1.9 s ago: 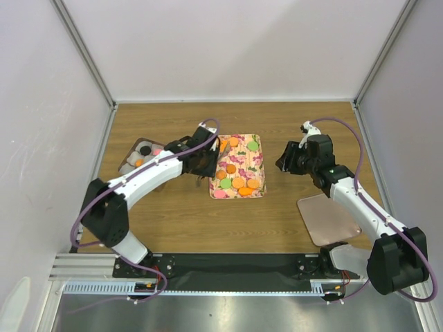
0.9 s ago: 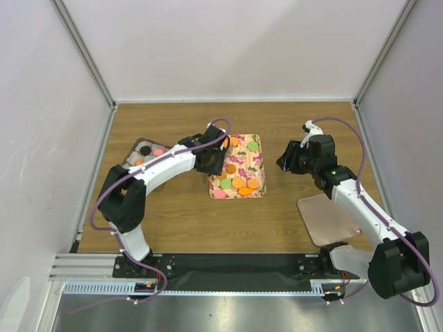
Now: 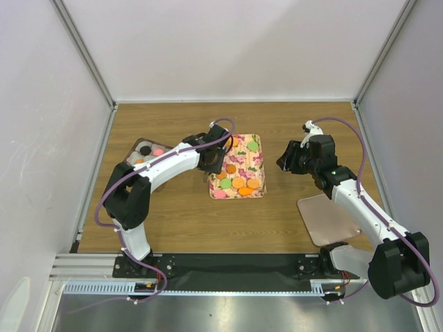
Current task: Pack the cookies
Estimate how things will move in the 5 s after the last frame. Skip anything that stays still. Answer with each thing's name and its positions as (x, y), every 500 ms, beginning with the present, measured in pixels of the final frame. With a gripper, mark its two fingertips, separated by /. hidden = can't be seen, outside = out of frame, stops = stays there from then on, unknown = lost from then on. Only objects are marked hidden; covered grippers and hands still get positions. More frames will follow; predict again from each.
metal tongs: (217, 160) (210, 158) (197, 160) (206, 168) (209, 173) (208, 179) (206, 184) (205, 184) (205, 185) (197, 176) (170, 165)
round orange cookie: (228, 142) (219, 139) (217, 140) hidden hidden (217, 140) stops
robot's left gripper: (209, 170)/(216, 172) (204, 166)/(211, 167) (193, 164)/(198, 165) (198, 177)/(206, 179) (201, 180)/(210, 182) (199, 188)/(209, 191) (199, 192)/(209, 196) (198, 194)/(207, 197) (198, 193)/(205, 195) (200, 183)/(207, 186) (170, 172)/(178, 173)

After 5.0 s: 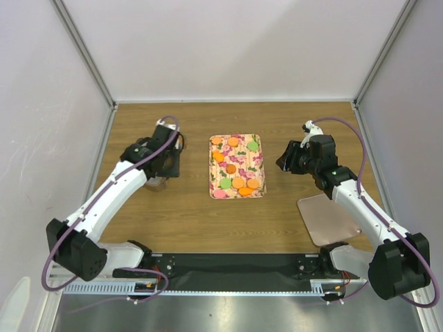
metal tongs: (168, 165) (148, 167) (148, 168) (154, 166) (169, 166) (214, 180) (219, 191) (210, 199) (209, 200) (209, 202) (209, 204)
robot's left gripper: (168, 172)/(175, 173) (142, 184)/(150, 182) (142, 183)/(150, 181) (141, 183)/(151, 181) (168, 170)/(178, 170) (208, 185)/(218, 189) (211, 197)/(221, 202) (200, 204)/(212, 209) (199, 205)/(210, 210) (200, 206)/(210, 211) (201, 208)/(209, 212)

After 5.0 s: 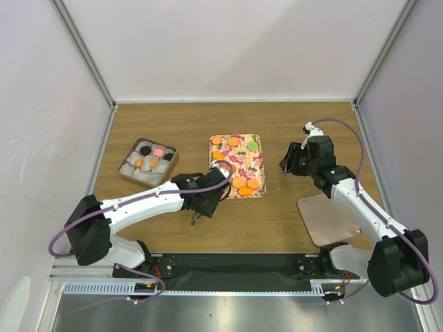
metal tongs: (209, 204) (208, 197) (182, 175) (153, 171) (155, 175) (156, 178) (155, 179) (154, 180) (154, 181) (154, 177) (177, 169)
round green cookie: hidden (225, 179) (194, 151) hidden hidden hidden hidden hidden hidden hidden hidden
robot's left gripper: (201, 208)/(209, 212) (201, 200)/(208, 203) (179, 181)/(187, 183) (147, 180)/(155, 179) (150, 186)/(159, 185) (152, 188)/(161, 186) (152, 190)/(160, 189) (150, 192)/(159, 190) (149, 192)/(160, 190) (149, 189)/(160, 188) (169, 175)/(181, 176)

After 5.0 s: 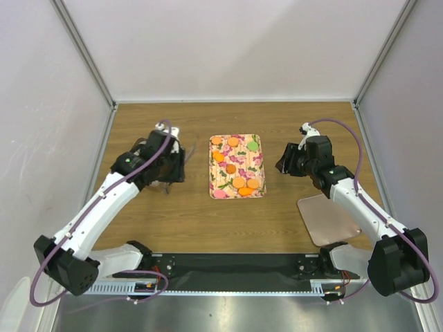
metal tongs: (179, 168) (217, 184) (219, 185) (219, 185) (220, 182) (213, 179) (179, 173) (143, 176) (136, 177) (134, 178) (132, 178)
robot's left gripper: (172, 175)/(184, 176) (206, 190)/(218, 194) (210, 191)/(220, 195) (211, 191)/(220, 195) (213, 190)/(220, 192) (207, 184)/(215, 187) (172, 175)/(181, 176) (144, 189)/(152, 186) (135, 188)/(142, 185) (131, 192)/(139, 189) (131, 191)/(138, 188)

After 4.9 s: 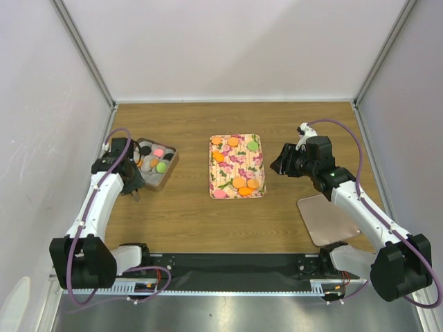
metal tongs: (132, 178) (132, 178) (145, 176) (164, 172) (203, 184) (227, 193) (226, 195) (226, 197) (223, 197) (208, 185) (159, 172)
robot's left gripper: (131, 191)/(138, 188) (130, 191)/(139, 187) (129, 190)/(138, 186) (162, 180)/(173, 179) (208, 189)/(218, 192) (217, 197)/(227, 202) (215, 201)/(226, 206) (216, 203)/(226, 207) (213, 202)/(221, 206) (201, 188)/(208, 191) (148, 181)/(156, 179)
robot's right gripper: (271, 166)/(280, 166) (271, 166)/(280, 166) (271, 165)/(280, 166) (275, 164)/(284, 165) (283, 162)/(293, 164) (284, 162)/(294, 164) (284, 162)/(294, 164) (283, 162)/(293, 164) (283, 162)/(293, 164) (281, 163)/(291, 165) (275, 165)/(285, 166)

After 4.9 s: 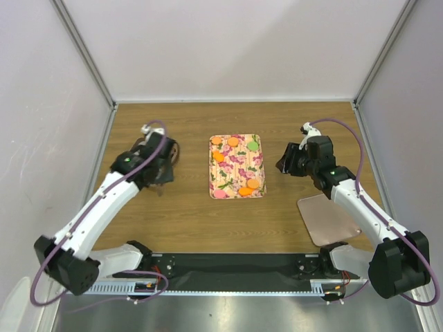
metal tongs: (161, 170) (151, 179) (143, 184) (142, 184) (142, 183) (142, 183) (140, 180) (148, 169) (184, 159) (261, 144) (290, 145)
robot's left gripper: (160, 177)/(168, 176) (142, 194)/(150, 192) (141, 197)/(148, 194) (140, 196)/(148, 193) (139, 196)/(149, 193) (138, 196)/(149, 193) (138, 194)/(149, 191) (142, 182)/(152, 179) (173, 168)/(184, 168) (249, 150)/(260, 152) (283, 151)/(294, 154)
robot's right gripper: (277, 165)/(286, 166) (274, 165)/(283, 166) (273, 166)/(282, 167) (273, 166)/(282, 167) (273, 166)/(282, 167) (273, 166)/(282, 167) (273, 166)/(282, 167) (274, 165)/(283, 166) (281, 163)/(291, 165) (306, 124)/(318, 129) (310, 127)/(321, 132)

